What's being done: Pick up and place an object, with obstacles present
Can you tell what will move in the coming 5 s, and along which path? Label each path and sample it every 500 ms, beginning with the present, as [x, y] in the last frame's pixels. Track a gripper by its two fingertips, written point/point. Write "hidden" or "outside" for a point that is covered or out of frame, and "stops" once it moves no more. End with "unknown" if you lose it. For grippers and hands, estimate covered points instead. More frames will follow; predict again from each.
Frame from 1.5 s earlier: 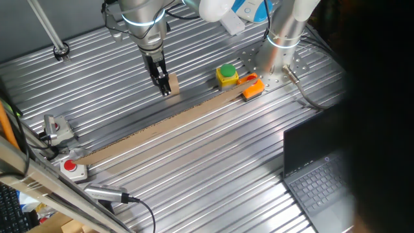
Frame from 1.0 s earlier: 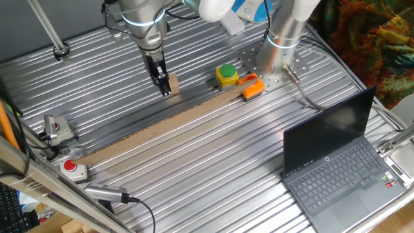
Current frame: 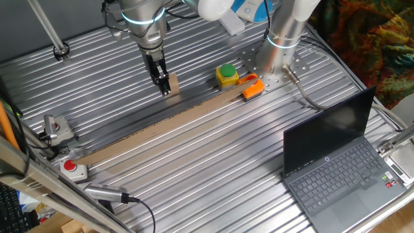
gripper: [164, 94]/[153, 74] [162, 91]/[156, 80] [159, 86]/[159, 85] [161, 86]/[161, 86] [163, 85]/[163, 85] [166, 81]/[166, 81] [168, 82]/[168, 82] [171, 81]/[171, 81] [172, 80]/[172, 80] stops

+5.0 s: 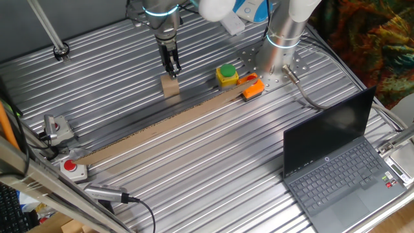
gripper: [172, 78]/[171, 77] [172, 78]/[169, 73] [168, 80]/[163, 70] [166, 80]/[163, 70] [165, 82]/[161, 67] [164, 85]/[161, 71] [164, 88]/[161, 74] [164, 88]/[162, 77] [163, 87]/[161, 76] stops

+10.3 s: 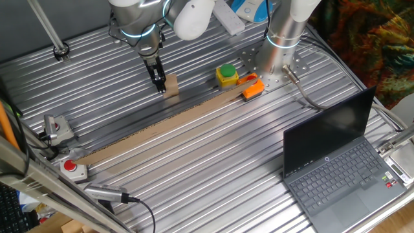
wooden block: [169, 86] [169, 86] [171, 83] [169, 85] [169, 82] [170, 79] [169, 75] [166, 73] [160, 72] [156, 73] [153, 75]
gripper: [162, 92]/[158, 76] [163, 92]/[159, 76] [162, 91]/[160, 80] [161, 92]/[158, 82] [161, 90]/[159, 79] [162, 86]/[160, 75] [160, 83]/[157, 72] [156, 81]/[153, 69] [150, 81]/[147, 69] [141, 85]/[139, 71] [142, 85]/[139, 71]

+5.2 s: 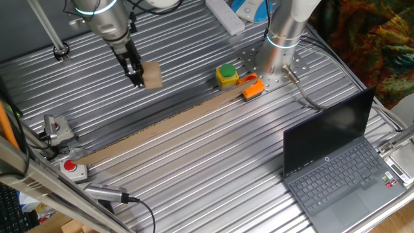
wooden block: [152, 75] [152, 76] [153, 75] [154, 75] [153, 76] [153, 76] [152, 76] [152, 76] [149, 71] [144, 62] [142, 60]
gripper: [141, 85]/[138, 71] [142, 84]/[139, 71] [142, 85]/[138, 72] [141, 85]/[137, 72] [141, 85]/[137, 72] [142, 85]/[137, 72] [142, 85]/[137, 72] [141, 86]/[136, 72] [138, 81]/[134, 68] [132, 73]/[128, 59] [130, 70]/[126, 56]

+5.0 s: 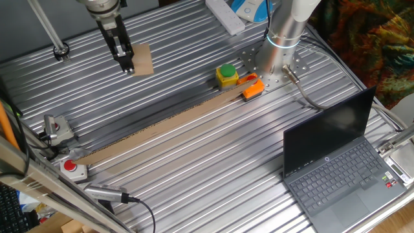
wooden block: [142, 60] [142, 59] [142, 60] [143, 60] [143, 60] [142, 60] [143, 59] [146, 59] [156, 62] [168, 69] [175, 73]
gripper: [130, 69]/[126, 55] [130, 69]/[126, 54] [129, 69]/[126, 55] [130, 69]/[126, 55] [130, 69]/[125, 55] [131, 69]/[126, 54] [130, 70]/[125, 54] [129, 70]/[124, 54] [144, 72]/[139, 55] [155, 81]/[151, 64] [161, 85]/[157, 67]

